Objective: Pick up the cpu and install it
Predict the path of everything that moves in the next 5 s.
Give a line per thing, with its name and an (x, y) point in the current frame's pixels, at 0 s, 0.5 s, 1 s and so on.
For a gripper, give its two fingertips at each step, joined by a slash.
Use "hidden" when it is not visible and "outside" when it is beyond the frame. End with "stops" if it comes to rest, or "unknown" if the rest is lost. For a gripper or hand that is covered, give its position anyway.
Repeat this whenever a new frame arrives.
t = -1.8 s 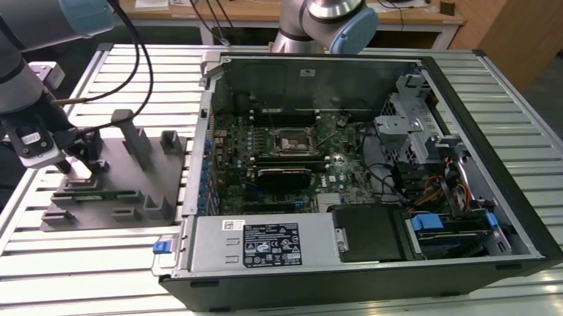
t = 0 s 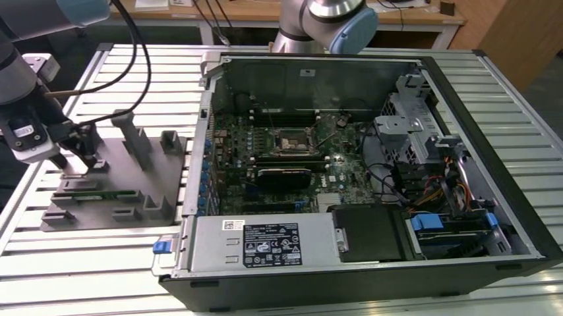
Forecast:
silver square CPU: (76, 164) (74, 162) (73, 161) (71, 159) (70, 157) (69, 155) (68, 154) (67, 153) stops
gripper: (95, 170)/(71, 171) (94, 168)/(70, 169) (93, 167)/(68, 167) (92, 165)/(67, 166) (91, 163)/(66, 164) (90, 162)/(65, 163) (89, 161)/(64, 161) (89, 159)/(63, 160) stops

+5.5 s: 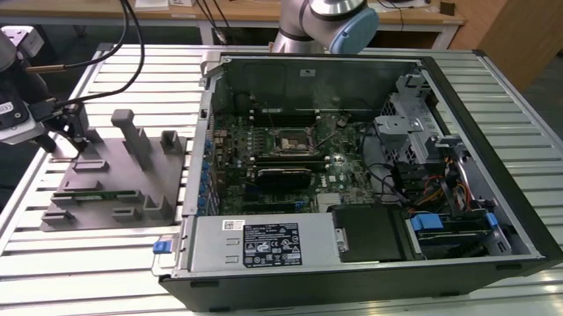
silver square CPU: (64, 148) (63, 147) (63, 146) (62, 144) (62, 143) (61, 142) (60, 141) (59, 140) (58, 139) (57, 137) (55, 134)
gripper: (86, 154)/(60, 155) (86, 153)/(60, 154) (85, 152)/(59, 153) (84, 151)/(58, 152) (84, 150)/(58, 150) (83, 148)/(57, 149) (82, 147)/(56, 148) (82, 146)/(55, 146) (81, 144)/(54, 145) (79, 142)/(53, 143) (78, 140)/(51, 141)

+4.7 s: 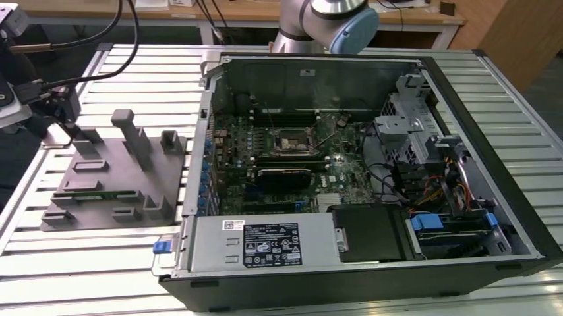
silver square CPU: (56, 136) (54, 133) (51, 129) (47, 125) (44, 120) (40, 115) (36, 111) (32, 106) (27, 101) (23, 95) (18, 90)
gripper: (79, 141)/(52, 142) (77, 139)/(50, 139) (74, 135)/(47, 135) (71, 130)/(43, 131) (68, 126)/(40, 126) (65, 122)/(36, 122) (62, 118)/(33, 119) (59, 113)/(29, 114) (55, 108)/(24, 108) (51, 102)/(20, 103) (47, 97)/(15, 98)

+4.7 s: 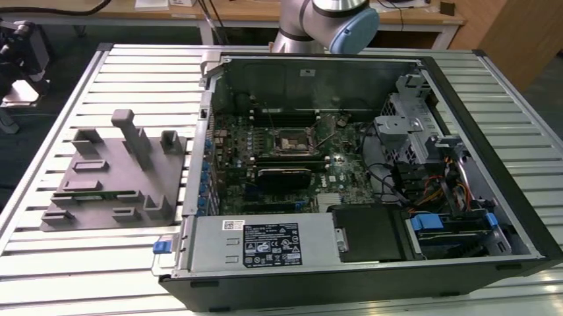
silver square CPU: (21, 93) (17, 87) (11, 80) (5, 72) (1, 66) (1, 65) (7, 65) (14, 65) (20, 65) (27, 65) (33, 65)
gripper: (49, 100)/(18, 101) (45, 95)/(13, 95) (40, 88)/(7, 89) (35, 81)/(1, 81) (30, 75)/outside (30, 75)/outside (38, 75)/(3, 75) (45, 75)/(11, 75) (52, 75)/(18, 75) (57, 75)/(23, 75) (64, 75)/(30, 75)

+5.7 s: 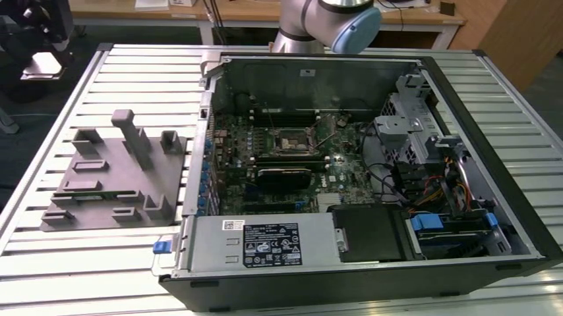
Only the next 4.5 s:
silver square CPU: (42, 65) (47, 65) (51, 65) (55, 65) (59, 65) (62, 65) (65, 65) (68, 65) (72, 65) (78, 65)
gripper: (71, 75)/(38, 75) (76, 75)/(42, 75) (80, 75)/(47, 75) (84, 75)/(50, 75) (87, 74)/(53, 75) (89, 74)/(56, 75) (91, 74)/(58, 75) (95, 74)/(62, 75) (99, 74)/(66, 75) (105, 74)/(71, 75)

